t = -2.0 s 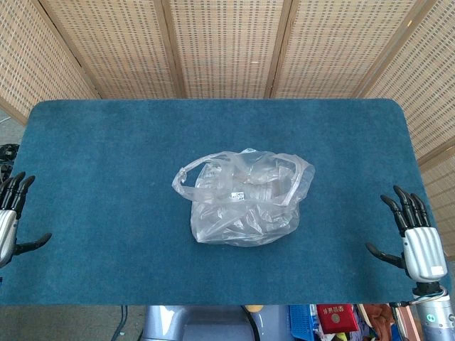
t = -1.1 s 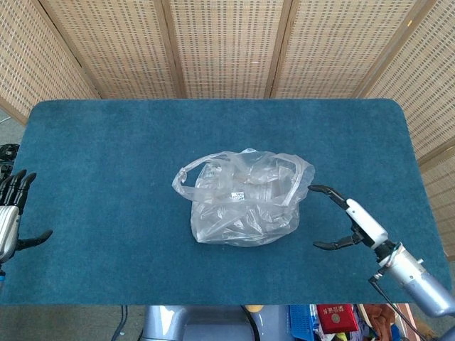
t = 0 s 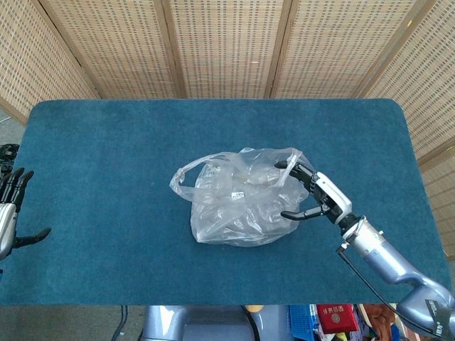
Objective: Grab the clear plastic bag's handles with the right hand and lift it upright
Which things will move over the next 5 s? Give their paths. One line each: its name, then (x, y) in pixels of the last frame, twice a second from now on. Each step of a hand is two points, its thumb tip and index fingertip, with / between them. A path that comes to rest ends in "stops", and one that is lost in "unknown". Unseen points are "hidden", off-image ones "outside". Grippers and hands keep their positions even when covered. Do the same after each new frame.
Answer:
left robot hand: (50, 229)/(33, 171) (52, 229)/(36, 172) (52, 227)/(35, 170) (58, 221)/(44, 165) (101, 199)/(105, 150) (159, 186)/(179, 153) (185, 181)/(206, 158) (205, 180)/(226, 159) (220, 174)/(237, 155) (227, 164)/(239, 152) (226, 153)/(235, 143)
right robot hand: (281, 213)/(275, 166) (276, 205)/(270, 161) (256, 190)/(247, 164) (252, 190)/(244, 166) (249, 190)/(245, 170) (247, 192)/(242, 172) (254, 186)/(249, 166) (259, 185)/(255, 165) (261, 188)/(256, 168) (260, 194)/(255, 172) (258, 194)/(252, 172)

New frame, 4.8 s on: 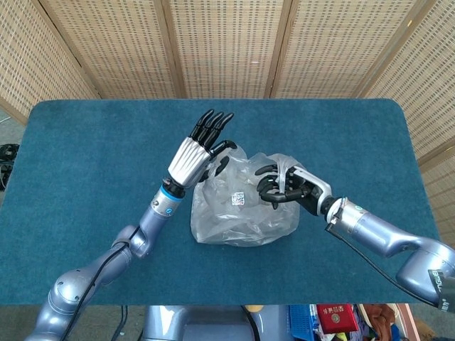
left robot hand: (227, 157)/(236, 148) (224, 147)/(233, 135) (232, 146)/(244, 130) (240, 145)/(255, 126) (243, 144)/(258, 125) (244, 142)/(259, 122) (244, 140)/(259, 120) (246, 140)/(261, 121) (251, 141)/(266, 121) (256, 138)/(272, 117) (253, 137)/(268, 115)
right robot hand: (261, 196)/(255, 174) (255, 191)/(248, 168) (245, 193)/(235, 173) (237, 193)/(226, 175) (232, 197)/(219, 171) (226, 197)/(215, 167) (223, 190)/(214, 163) (223, 186)/(215, 162) (224, 187)/(216, 164) (225, 190)/(223, 163) (225, 191)/(222, 161)

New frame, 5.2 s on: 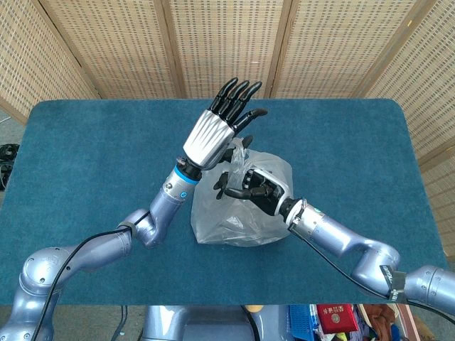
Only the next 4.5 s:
clear plastic bag: (243, 196) (243, 195) (243, 194) (244, 193) (244, 194) (244, 196) (243, 196) (243, 194) (244, 191) (245, 186)
left robot hand: (252, 136)/(267, 112) (240, 151)/(264, 93) (231, 146)/(252, 89) (224, 147)/(240, 92) (203, 146)/(218, 87) (154, 142)/(160, 84) (111, 149)/(108, 92) (87, 161)/(75, 105) (72, 176)/(51, 122) (55, 188)/(28, 136)
right robot hand: (225, 190)/(221, 161) (227, 186)/(223, 158) (230, 184)/(221, 163) (232, 180)/(227, 165) (235, 174)/(232, 161) (232, 171)/(228, 161) (231, 165)/(227, 157) (234, 158)/(229, 150) (243, 152)/(233, 146) (246, 144)/(234, 138)

